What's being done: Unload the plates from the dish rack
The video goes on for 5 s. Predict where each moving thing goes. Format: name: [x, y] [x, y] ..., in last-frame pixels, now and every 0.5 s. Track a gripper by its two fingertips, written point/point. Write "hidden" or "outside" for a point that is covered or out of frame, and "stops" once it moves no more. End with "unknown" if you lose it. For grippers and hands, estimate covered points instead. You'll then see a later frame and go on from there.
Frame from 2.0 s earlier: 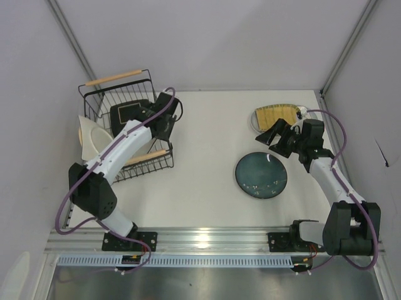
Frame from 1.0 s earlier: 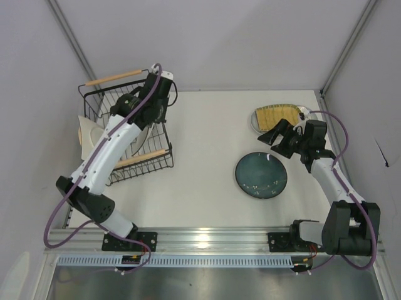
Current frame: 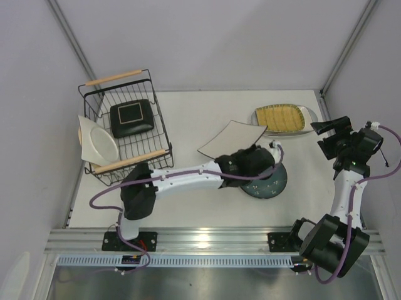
flat white square plate with dark rim: [232, 142] [233, 164] [219, 163] [212, 170] [209, 176] [211, 188] [214, 189] [217, 187] [218, 179] [214, 169] [212, 164]
round teal plate: [261, 175] [261, 175] [261, 175] [261, 175] [261, 175] [261, 175] [262, 175] [264, 173] [269, 166] stops
robot's left gripper: [242, 151]/[242, 151] [237, 175]/[237, 175] [214, 179]/[214, 179] [212, 185]/[212, 185] [212, 196]/[212, 196] [212, 210]/[212, 210] [217, 210]/[217, 210] [219, 208]/[218, 210] [217, 188]/[224, 205] [202, 182]/[214, 200] [191, 165]/[209, 178]
robot's right gripper: [313, 124]/[320, 141] [310, 127]/[317, 144] [285, 143]/[297, 157] [280, 145]/[293, 159] [279, 145]/[292, 159] [269, 147]/[282, 159] [264, 148]/[278, 158] [264, 147]/[278, 158] [262, 149]/[276, 160] stops

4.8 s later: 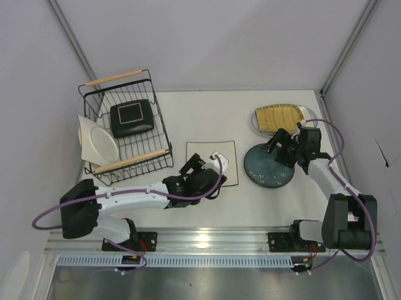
white square plate with upturned corners: [98, 141] [96, 140] [92, 133] [90, 130] [91, 131] [92, 134] [96, 140] [99, 144] stops
black wire dish rack: [126, 129] [123, 126] [122, 123] [121, 122] [121, 122] [122, 122] [125, 126] [127, 131] stops
round tan plate: [93, 146] [91, 144] [89, 140] [88, 139] [88, 140] [90, 142] [92, 146] [93, 149] hidden hidden hidden
robot's left gripper: [192, 165]/[210, 179] [166, 145]/[189, 148] [105, 126]/[130, 116] [105, 131]/[129, 121] [131, 129]/[146, 125] [164, 136]/[164, 136] [166, 144]/[166, 144] [132, 144]/[155, 140] [84, 140]/[107, 127] [76, 149]/[97, 134] [81, 148]/[101, 135]
robot's right gripper: [261, 148]/[275, 159] [260, 148]/[274, 158] [258, 148]/[271, 158] [255, 149]/[268, 158] [250, 152]/[262, 161] [250, 152]/[263, 161] [250, 153]/[263, 162] [250, 153]/[262, 163] [249, 154]/[262, 163] [248, 152]/[260, 161] [248, 155]/[260, 165]

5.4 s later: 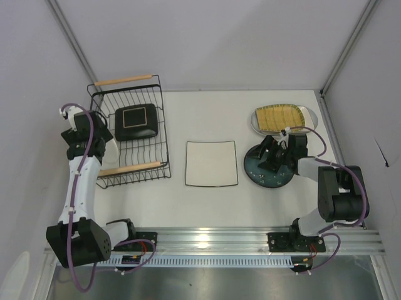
white square plate with upturned corners: [100, 146] [102, 146] [106, 144] [109, 141] [118, 139] [134, 138] [135, 128] [168, 102] [209, 102] [219, 137] [223, 143]
round tan plate: hidden hidden [101, 153] [104, 154] [111, 155] [121, 157] stops
robot's left gripper: [82, 147]/[101, 135] [91, 143]/[107, 135] [113, 142]/[117, 140] [123, 141]/[127, 141] [125, 143]/[129, 143] [134, 141]/[137, 141] [135, 127]/[138, 126] [170, 93]/[173, 93] [211, 101]/[214, 102] [229, 138]/[231, 139] [229, 150]/[231, 151]
robot's right gripper: [247, 155]/[258, 165] [246, 154]/[257, 164] [246, 153]/[256, 163] [245, 153]/[256, 163] [245, 153]/[256, 163] [245, 154]/[256, 163] [245, 154]/[257, 164] [247, 155]/[260, 165] [259, 147]/[272, 159] [270, 146]/[282, 159] [271, 148]/[284, 161]

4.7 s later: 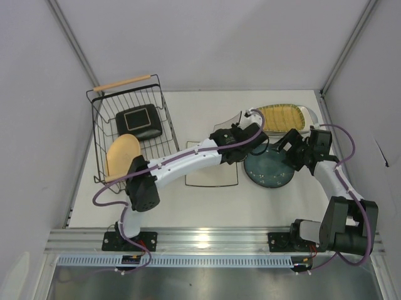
white square plate with upturned corners: [224, 137] [221, 147] [219, 156] [219, 160] stops
round teal plate: [269, 166] [269, 166] [269, 166] [269, 166] [269, 166] [269, 166] [269, 166] [269, 166] [269, 166] [266, 159] [275, 160]
robot's left gripper: [228, 141]/[230, 143] [230, 153]/[232, 154] [229, 160]/[231, 161] [229, 167]/[231, 169] [224, 163]/[234, 172] [224, 167]/[238, 179] [227, 180]/[243, 194] [228, 169]/[249, 181] [193, 155]/[216, 161] [182, 152]/[204, 157] [179, 151]/[201, 155]
robot's right gripper: [270, 147]/[283, 160] [270, 149]/[283, 162] [269, 148]/[283, 161] [270, 148]/[283, 161] [270, 148]/[283, 161] [270, 148]/[283, 161] [270, 148]/[284, 161] [290, 153]/[305, 168] [282, 166]/[292, 182] [281, 170]/[282, 172] [287, 169]/[287, 169]

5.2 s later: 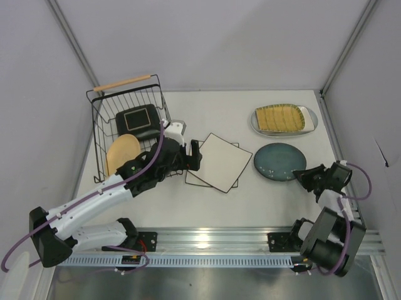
round teal plate: [280, 162] [283, 161] [266, 146] [233, 158] [225, 160] [221, 159] [220, 161] [221, 161] [220, 161] [219, 159] [217, 157]
robot's left gripper: [178, 151]/[200, 155] [175, 150]/[197, 154] [171, 150]/[194, 153] [168, 151]/[190, 153] [166, 151]/[189, 153] [166, 151]/[188, 152] [166, 151]/[188, 153] [166, 151]/[188, 153] [165, 151]/[187, 153] [162, 152]/[185, 154] [160, 155]/[183, 156]
robot's right gripper: [295, 172]/[295, 172] [298, 173]/[298, 173] [284, 152]/[284, 153] [252, 160]/[252, 160] [243, 158]/[243, 158] [239, 158]/[239, 159] [237, 163]/[241, 165] [236, 158]/[251, 166] [251, 160]/[269, 169] [250, 163]/[251, 163] [246, 151]/[247, 152]

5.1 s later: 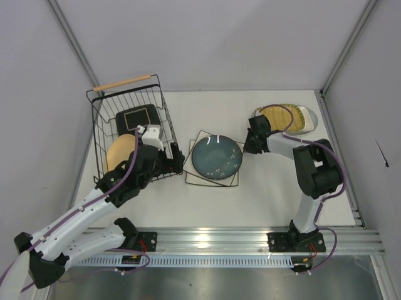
black wire dish rack: [134, 134] [134, 134] [134, 134] [134, 134] [134, 134] [132, 134] [124, 132] stops
round tan plate: [123, 156] [123, 156] [123, 156] [123, 156] [123, 156] [121, 155] [113, 153] stops
robot's left gripper: [160, 155]/[183, 156] [159, 156]/[182, 157] [168, 153]/[174, 154] [155, 153]/[155, 153] [177, 125]/[177, 125] [191, 132]/[191, 132] [180, 137]/[180, 137] [179, 140]/[179, 140] [175, 139]/[175, 139] [174, 146]/[174, 146] [172, 144]/[172, 144]
robot's right gripper: [245, 150]/[246, 151] [240, 143]/[242, 143] [251, 143]/[253, 143] [250, 147]/[252, 148] [247, 149]/[249, 149] [242, 139]/[244, 139] [218, 119]/[219, 119] [200, 117]/[202, 117] [197, 129]/[198, 129] [194, 138]/[195, 138] [197, 122]/[199, 122]

